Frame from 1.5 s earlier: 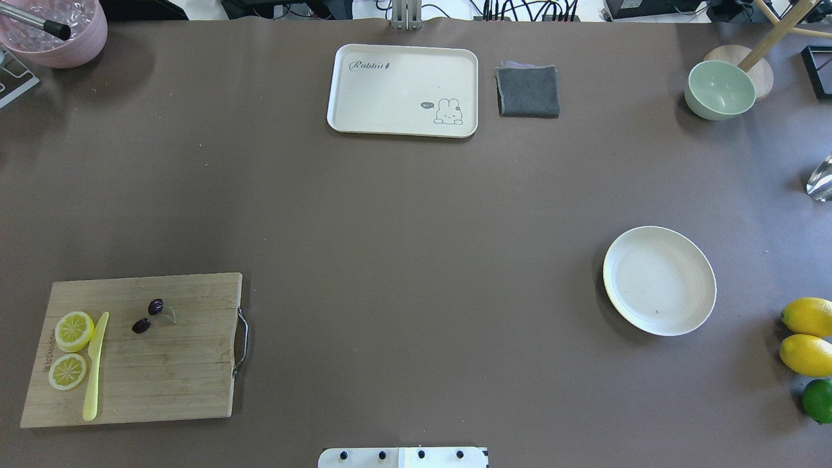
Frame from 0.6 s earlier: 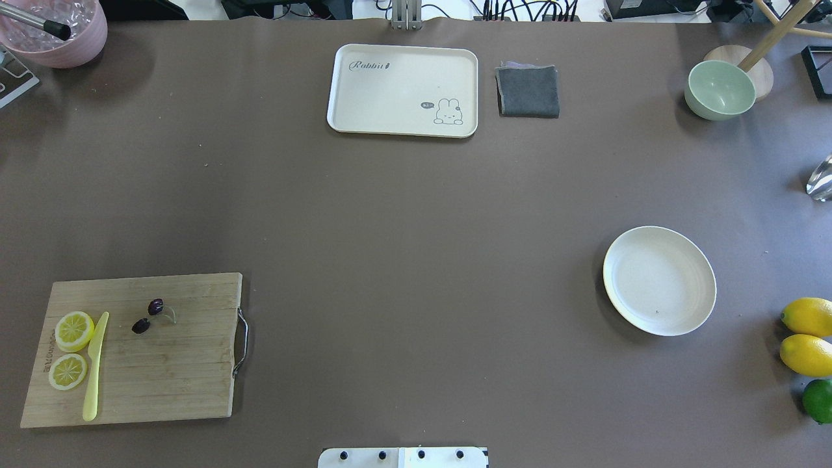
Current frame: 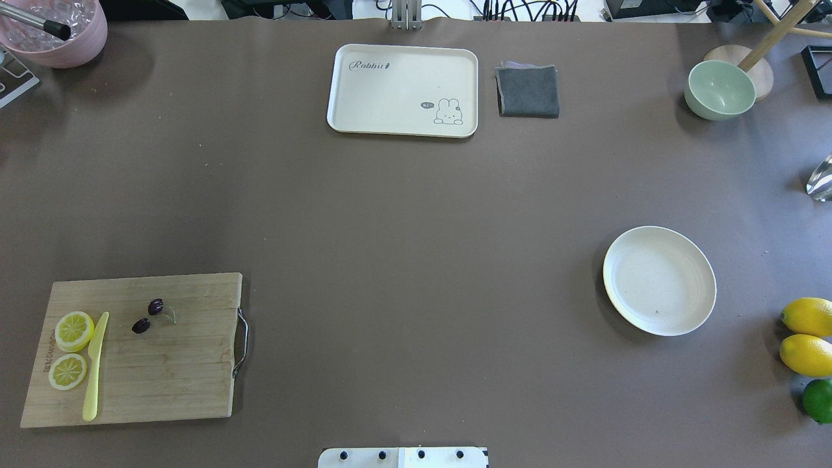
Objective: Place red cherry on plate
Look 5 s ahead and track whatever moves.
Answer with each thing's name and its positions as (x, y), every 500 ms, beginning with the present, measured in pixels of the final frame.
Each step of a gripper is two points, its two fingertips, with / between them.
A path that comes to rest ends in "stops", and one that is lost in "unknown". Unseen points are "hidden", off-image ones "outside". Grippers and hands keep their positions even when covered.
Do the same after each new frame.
robot's right gripper: outside outside outside outside (759, 183)/(804, 186) (732, 213)/(775, 215) (687, 253)/(729, 248) (680, 262)/(720, 256) (685, 265)/(720, 260) (689, 266)/(718, 263) (698, 263)/(701, 263)

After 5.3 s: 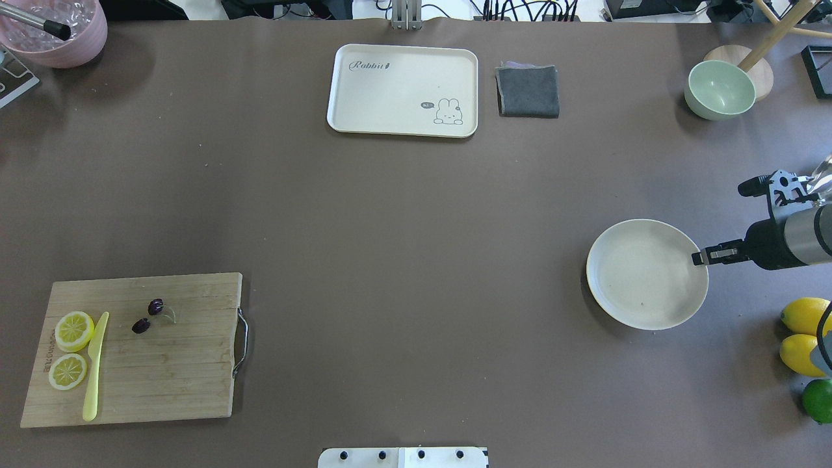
round white plate: (647, 274) (643, 241) (549, 201) (424, 216) (402, 222) (393, 226) stops
robot's left gripper: outside outside outside outside (34, 148)/(75, 148) (78, 184)/(118, 189) (103, 197)/(143, 205) (116, 233)/(156, 245) (97, 273)/(136, 290) (117, 305)/(152, 325) (128, 313)/(156, 330)
robot's right gripper: (694, 259)/(697, 258) (692, 230)/(694, 230) (597, 192)/(598, 192) (479, 206)/(481, 206) (443, 227)/(445, 227) (446, 218)/(448, 219) (450, 223)/(452, 223) (437, 218)/(460, 220) (455, 171)/(499, 182) (518, 130)/(562, 142) (527, 124)/(571, 137)

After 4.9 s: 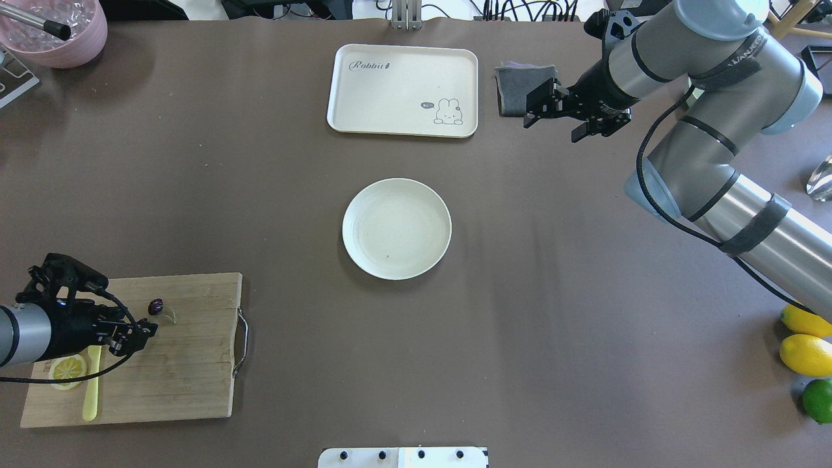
pair of dark red cherries: (152, 316) (151, 313) (150, 310) (150, 307) (191, 260) (306, 220) (383, 214) (389, 221) stops
robot's left gripper: (125, 313)/(155, 330) (132, 316)/(156, 330) (143, 320)/(152, 325) (144, 315)/(148, 318) (182, 269)/(185, 271) (313, 222)/(317, 223) (381, 218)/(386, 219) (382, 218)/(393, 221) (320, 154)/(364, 159) (115, 30)/(165, 44) outside/(48, 32)
robot's right gripper: (527, 124)/(570, 137) (528, 123)/(572, 136) (528, 122)/(572, 135) (529, 118)/(574, 133) (534, 118)/(581, 133) (538, 119)/(585, 134) (545, 116)/(592, 131) (550, 110)/(597, 125) (560, 109)/(607, 123) (629, 105)/(679, 113) (705, 126)/(756, 124)

